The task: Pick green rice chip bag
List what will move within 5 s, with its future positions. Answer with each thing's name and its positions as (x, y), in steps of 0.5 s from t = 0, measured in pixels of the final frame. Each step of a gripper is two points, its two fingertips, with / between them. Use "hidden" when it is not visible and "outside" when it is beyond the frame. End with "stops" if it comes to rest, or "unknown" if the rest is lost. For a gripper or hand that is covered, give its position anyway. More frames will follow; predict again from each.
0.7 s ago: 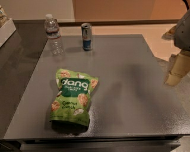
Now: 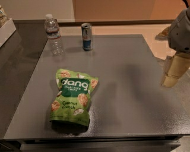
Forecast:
green rice chip bag: (72, 97) (72, 97) (72, 97) (72, 97) (72, 97) (72, 97) (72, 97) (73, 96) (75, 91) (75, 82) (73, 66)
robot gripper: (156, 38)/(166, 86) (128, 41)/(146, 93) (100, 45)/(127, 99) (76, 59)/(113, 105) (53, 74)/(99, 110) (45, 85)/(93, 111) (46, 89)/(90, 109) (52, 89)/(87, 104) (61, 89)/(83, 99) (63, 78)/(81, 90) (61, 60)/(80, 74)

